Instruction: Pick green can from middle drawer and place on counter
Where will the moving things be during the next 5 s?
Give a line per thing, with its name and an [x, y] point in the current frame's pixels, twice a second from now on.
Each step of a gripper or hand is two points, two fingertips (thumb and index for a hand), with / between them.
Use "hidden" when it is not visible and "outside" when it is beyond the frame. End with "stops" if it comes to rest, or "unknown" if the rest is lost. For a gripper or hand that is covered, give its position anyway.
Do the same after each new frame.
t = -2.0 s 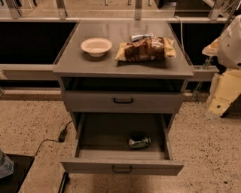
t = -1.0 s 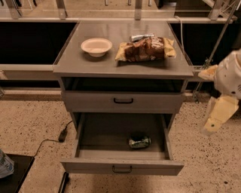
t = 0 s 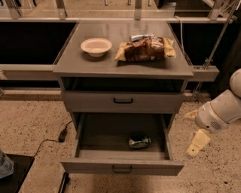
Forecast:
robot gripper: [188, 156]/[184, 116] [181, 157]/[178, 118] [159, 158]/[160, 121] [133, 149]/[142, 116] [125, 147]/[137, 115] [125, 150]/[138, 118] [130, 152]/[140, 123] [132, 152]/[143, 125] [135, 151]/[146, 127] [132, 151]/[144, 128] [130, 152]/[140, 129]

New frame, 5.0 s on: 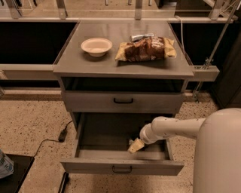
green can: [139, 142] [139, 142] [140, 142] [140, 142] [140, 144] [139, 144] [136, 144] [136, 135] [136, 125] [135, 123] [137, 119]
robot gripper: [130, 152]/[140, 129] [126, 153]/[137, 132] [126, 153]/[137, 133] [127, 152]/[138, 133] [128, 148]/[135, 138] [127, 148]/[134, 138] [125, 148]/[131, 138] [124, 139]/[132, 128] [124, 131]/[132, 118] [123, 129]/[132, 115] [124, 127]/[133, 112]

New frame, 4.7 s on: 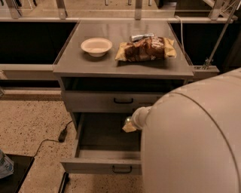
green can: [135, 122] [137, 118] [137, 114] [136, 101] [134, 70] [129, 65] [130, 58] [125, 42] [120, 42] [117, 45] [119, 49]
robot gripper: [123, 129]/[132, 115] [125, 127]/[134, 110] [125, 123]/[133, 105] [123, 110]/[131, 91] [120, 80]/[128, 59] [115, 75]/[122, 53] [117, 69]/[122, 45] [113, 53]/[119, 28] [108, 53]/[113, 29] [105, 57]/[111, 35] [108, 60]/[113, 38]
human hand: outside outside outside outside outside outside outside [38, 88]/[37, 91] [29, 87]/[30, 90] outside outside

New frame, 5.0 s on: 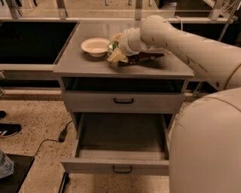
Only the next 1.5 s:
robot gripper: [108, 60]/[113, 38] [108, 60]/[113, 38] [109, 63]/[115, 33] [110, 67]/[118, 26]

